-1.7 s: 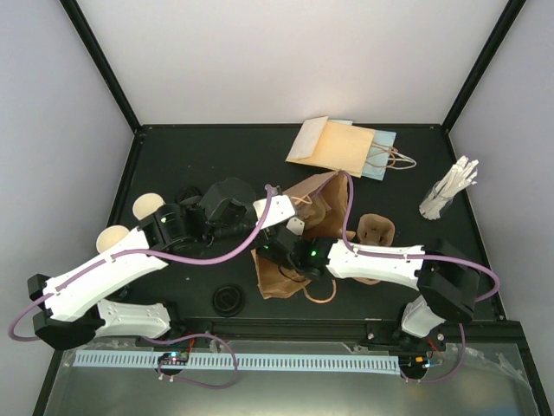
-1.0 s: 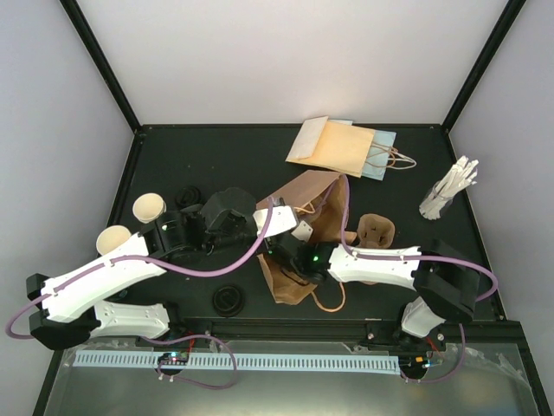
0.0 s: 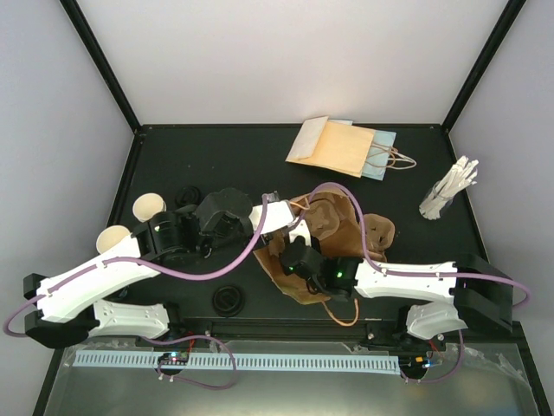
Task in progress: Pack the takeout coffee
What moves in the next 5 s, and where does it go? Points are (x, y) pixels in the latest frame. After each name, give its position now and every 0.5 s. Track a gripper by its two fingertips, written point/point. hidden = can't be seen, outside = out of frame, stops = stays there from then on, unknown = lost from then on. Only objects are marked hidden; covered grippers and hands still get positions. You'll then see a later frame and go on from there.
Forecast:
brown paper bag: (315, 245) (316, 245) (316, 243) (315, 242) (313, 239) (318, 237) (309, 235) (295, 220) (291, 191) (284, 174) (275, 171)
brown pulp cup carrier: (313, 228) (312, 227) (312, 224) (313, 221) (312, 219) (307, 232) (299, 237) (289, 224) (285, 208) (284, 194) (278, 189)
left gripper: (275, 236)/(277, 231) (279, 243)/(281, 237) (285, 247)/(286, 242) (287, 249)/(289, 244) (282, 251)/(284, 245) (278, 245)/(279, 240) (273, 228)/(275, 224) (263, 203)/(266, 198) (257, 166)/(258, 161) (252, 143)/(253, 139) (255, 139)/(255, 135)
right gripper: (281, 249)/(293, 241) (284, 246)/(296, 238) (287, 244)/(298, 235) (290, 242)/(301, 233) (290, 241)/(301, 232) (292, 243)/(301, 233) (302, 240)/(303, 228) (331, 226)/(330, 210) (358, 225)/(358, 208) (360, 240)/(359, 224) (355, 246)/(355, 230)

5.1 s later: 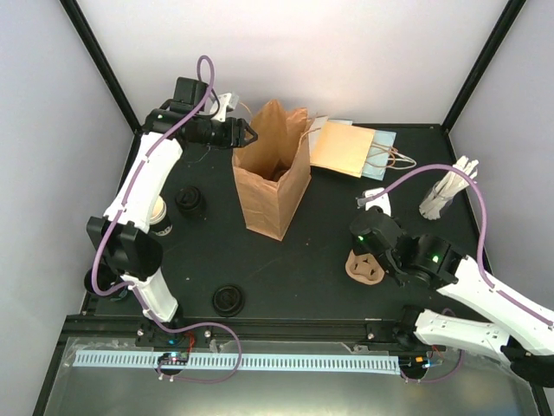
left gripper: (257, 139)/(257, 134) (240, 140)/(240, 133) (213, 196)/(213, 184) (196, 242)/(196, 228) (189, 226)/(187, 212) (183, 220)/(180, 206) (180, 221)/(176, 208) (154, 213)/(165, 206) (154, 209)/(164, 205) (152, 210)/(160, 207) (155, 218)/(163, 215)
right gripper: (354, 246)/(353, 231) (347, 246)/(345, 229) (338, 245)/(335, 227) (336, 246)/(334, 227) (339, 252)/(336, 234) (338, 256)/(335, 239) (335, 258)/(332, 241) (337, 257)/(334, 241) (338, 257)/(334, 241) (337, 258)/(333, 241) (333, 263)/(327, 245)

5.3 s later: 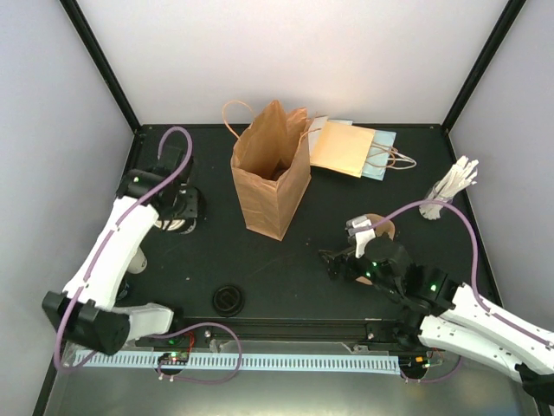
black paper cup: (177, 220) (232, 244) (268, 261) (273, 259) (277, 257) (279, 255) (282, 253) (282, 252) (282, 253) stops
black paper cup: (173, 218) (224, 242) (260, 256) (265, 255) (269, 253) (270, 251) (272, 250) (273, 249) (259, 242) (231, 235) (200, 231)
left gripper: (166, 229)/(174, 226) (217, 241)/(220, 235) (253, 255)/(255, 249) (258, 253)/(260, 248) (262, 251)/(264, 246) (264, 249)/(265, 245) (263, 248)/(264, 243) (259, 246)/(260, 241) (246, 240)/(248, 235) (223, 233)/(226, 229) (197, 227)/(202, 224)
right gripper: (329, 274)/(319, 252) (324, 280)/(307, 257) (300, 291)/(289, 275) (288, 286)/(290, 264) (281, 281)/(290, 256) (282, 275)/(292, 254) (285, 273)/(294, 252) (287, 272)/(296, 251) (288, 272)/(298, 252) (291, 273)/(301, 253) (293, 274)/(303, 253)

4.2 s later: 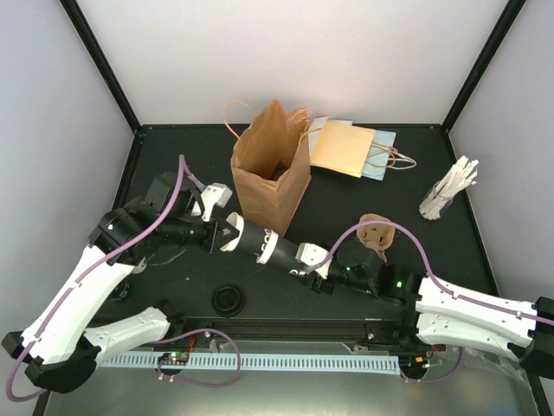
black paper cup: (284, 255) (285, 255) (286, 255) (287, 255) (287, 258) (286, 258) (286, 258) (286, 258) (285, 259) (283, 259) (276, 264)
black paper cup: (248, 237) (217, 233) (185, 229) (159, 226) (158, 227) (158, 225) hidden (157, 223) stops
left gripper: (237, 236)/(239, 231) (211, 230)/(215, 227) (185, 224)/(190, 222) (163, 219)/(170, 218) (160, 217)/(169, 214) (173, 218)/(184, 212) (238, 235)/(238, 229) (267, 250)/(267, 244) (266, 251)/(267, 245) (265, 252)/(266, 247) (261, 259)/(263, 254)
right gripper: (290, 273)/(299, 253) (292, 274)/(302, 253) (294, 274)/(304, 253) (295, 275)/(306, 253) (296, 278)/(307, 254) (295, 280)/(307, 254) (295, 281)/(308, 255) (295, 281)/(308, 254) (293, 283)/(306, 252) (292, 285)/(305, 250) (300, 284)/(301, 254)

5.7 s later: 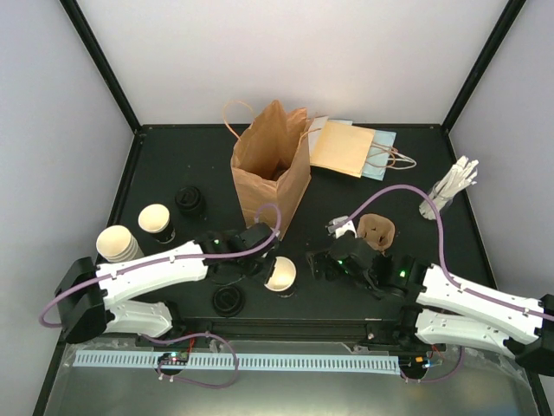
black paper cup: (280, 276) (290, 271) stops
left gripper: (267, 281)/(272, 276) (278, 277)/(283, 272) (272, 272)/(277, 263) (267, 267)/(271, 253) (257, 270)/(263, 255) (241, 284)/(251, 276) (227, 297)/(241, 295) (222, 304)/(241, 303) stops
right gripper: (313, 276)/(307, 253) (320, 278)/(316, 257) (328, 264)/(326, 241) (335, 251)/(337, 226) (340, 242)/(344, 217) (340, 243)/(343, 219) stops

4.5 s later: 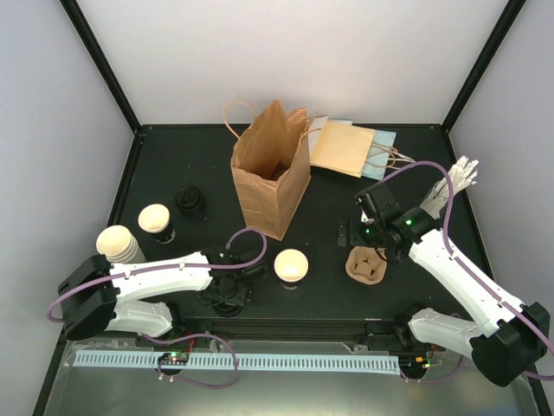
black plastic lid: (228, 300) (228, 300) (228, 300) (228, 300) (230, 295) (250, 276) (276, 266) (287, 263) stops
left gripper: (221, 306)/(240, 305) (221, 304)/(239, 304) (222, 304)/(238, 303) (222, 303)/(238, 302) (224, 296)/(241, 295) (247, 283)/(261, 277) (272, 274)/(284, 264) (282, 272)/(295, 262) (282, 271)/(296, 261) (284, 270)/(298, 260) (286, 272)/(302, 262)
right gripper: (339, 244)/(341, 220) (339, 245)/(340, 221) (338, 245)/(340, 221) (338, 245)/(340, 221) (338, 246)/(339, 222) (336, 247)/(337, 223) (335, 247)/(334, 227) (337, 245)/(334, 230) (332, 251)/(330, 238) (327, 256)/(324, 246) (325, 258)/(323, 249)

